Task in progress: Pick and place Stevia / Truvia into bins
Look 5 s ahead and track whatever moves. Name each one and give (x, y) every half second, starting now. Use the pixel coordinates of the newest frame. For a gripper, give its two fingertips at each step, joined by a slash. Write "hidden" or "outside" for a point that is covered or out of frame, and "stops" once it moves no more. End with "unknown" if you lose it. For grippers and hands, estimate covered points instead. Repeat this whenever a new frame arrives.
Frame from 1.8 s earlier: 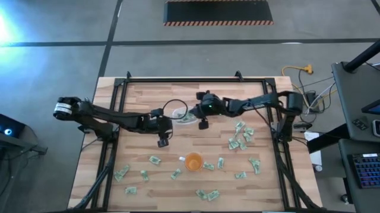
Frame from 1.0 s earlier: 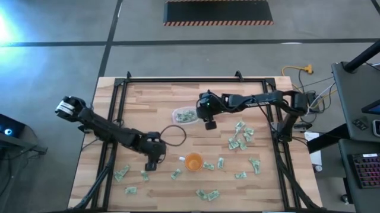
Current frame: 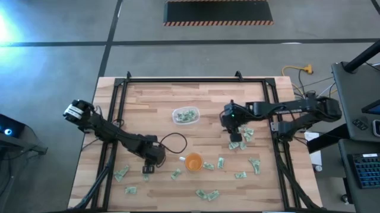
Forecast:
green sweetener packet: hidden hidden hidden hidden hidden hidden hidden hidden hidden (198, 119) (185, 114)
robot's left gripper: (155, 156)/(155, 160) (158, 143)/(158, 143) (170, 119)/(170, 119) (178, 112)/(178, 113) (179, 106)/(179, 111) (166, 107)/(166, 113) (161, 106)/(162, 112) (160, 107)/(162, 113) (157, 112)/(159, 118) (154, 117)/(155, 123) (151, 116)/(152, 122)
robot's right gripper: (223, 131)/(223, 127) (232, 137)/(232, 133) (232, 138)/(232, 134) (230, 137)/(230, 133) (233, 142)/(232, 138) (234, 133)/(235, 129) (236, 133)/(239, 131) (236, 135)/(238, 133) (221, 128)/(221, 127) (193, 112)/(193, 112) (188, 110)/(188, 110)

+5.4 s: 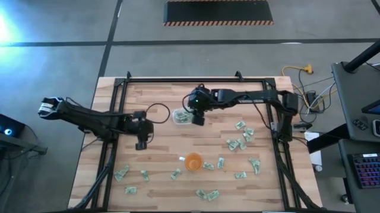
green sweetener packet: (144, 176) (144, 176) hidden hidden hidden (179, 112) (180, 113) (181, 114) stops
robot's left gripper: (151, 130)/(151, 136) (143, 156)/(142, 162) (146, 174)/(144, 180) (146, 170)/(145, 172) (162, 141)/(162, 141) (177, 113)/(177, 114) (182, 107)/(182, 108) (182, 107)/(182, 109) (177, 103)/(177, 110) (171, 109)/(172, 115) (169, 126)/(169, 133)
robot's right gripper: (193, 112)/(194, 107) (211, 131)/(212, 126) (224, 144)/(224, 139) (223, 151)/(223, 146) (220, 154)/(220, 150) (221, 154)/(221, 151) (222, 156)/(222, 152) (221, 162)/(222, 157) (221, 167)/(221, 161) (221, 166)/(222, 161) (220, 163)/(220, 163)

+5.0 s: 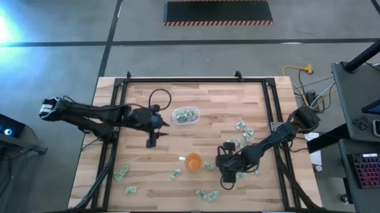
green sweetener packet: hidden (205, 133) (197, 119) (191, 111) (189, 114) stops
robot's left gripper: (169, 126)/(169, 133) (161, 146)/(159, 154) (153, 157)/(151, 164) (152, 159)/(149, 166) (151, 158)/(149, 165) (143, 160)/(142, 167) (129, 160)/(131, 167) (125, 160)/(128, 166) (125, 165)/(127, 172) (125, 169)/(125, 171) (142, 162)/(142, 162)
robot's right gripper: (220, 163)/(220, 163) (211, 141)/(211, 141) (193, 120)/(193, 120) (190, 112)/(190, 112) (188, 116)/(189, 113) (195, 121)/(196, 116) (206, 143)/(205, 138) (207, 155)/(207, 152) stops

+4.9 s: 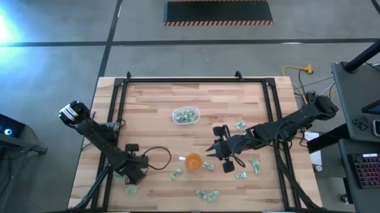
green sweetener packet: hidden (147, 136) hidden (176, 117) (180, 117) stops
robot's left gripper: (137, 165)/(137, 166) (159, 134)/(159, 134) (183, 113)/(183, 113) (180, 108)/(180, 108) (183, 112)/(183, 114) (175, 111)/(176, 116) (162, 122)/(163, 127) (164, 125)/(164, 131) stops
robot's right gripper: (207, 155)/(206, 152) (207, 155)/(206, 152) (208, 155)/(207, 152) (209, 155)/(208, 152) (209, 155)/(208, 152) (218, 145)/(218, 143) (232, 133)/(234, 131) (235, 129)/(239, 126) stops

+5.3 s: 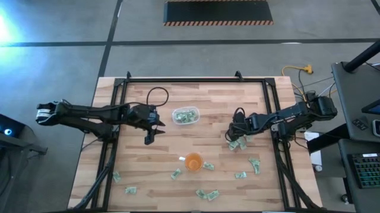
green sweetener packet: hidden hidden (204, 115) (190, 115) (186, 115) stops
robot's left gripper: (165, 126)/(165, 131) (165, 126)/(165, 131) (165, 126)/(165, 132) (165, 126)/(165, 132) (165, 126)/(165, 132) (159, 137)/(158, 143) (144, 162)/(142, 167) (134, 185)/(132, 191) (134, 192)/(133, 199) (134, 190)/(132, 196) (133, 185)/(132, 192)
robot's right gripper: (237, 127)/(239, 125) (230, 124)/(230, 124) (203, 114)/(203, 113) (189, 115)/(190, 114) (186, 115)/(187, 113) (191, 121)/(193, 115) (197, 140)/(197, 133) (198, 140)/(198, 135) (198, 144)/(197, 138) stops

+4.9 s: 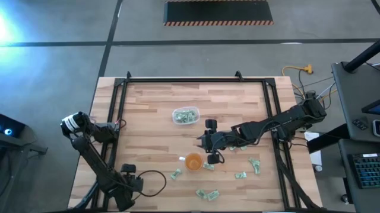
robot's left gripper: (133, 186)/(132, 192) (132, 185)/(131, 190) (138, 184)/(138, 185) (160, 150)/(160, 151) (175, 119)/(175, 119) (182, 110)/(182, 111) (183, 111)/(183, 111) (182, 108)/(183, 113) (173, 112)/(174, 117) (167, 131)/(167, 136) (168, 132)/(167, 138)
robot's right gripper: (198, 145)/(197, 140) (198, 145)/(198, 140) (198, 145)/(197, 140) (198, 144)/(197, 140) (199, 144)/(199, 140) (199, 144)/(199, 140) (199, 144)/(199, 141) (204, 143)/(204, 141) (221, 139)/(222, 136) (228, 141)/(229, 139) (228, 143)/(230, 139)

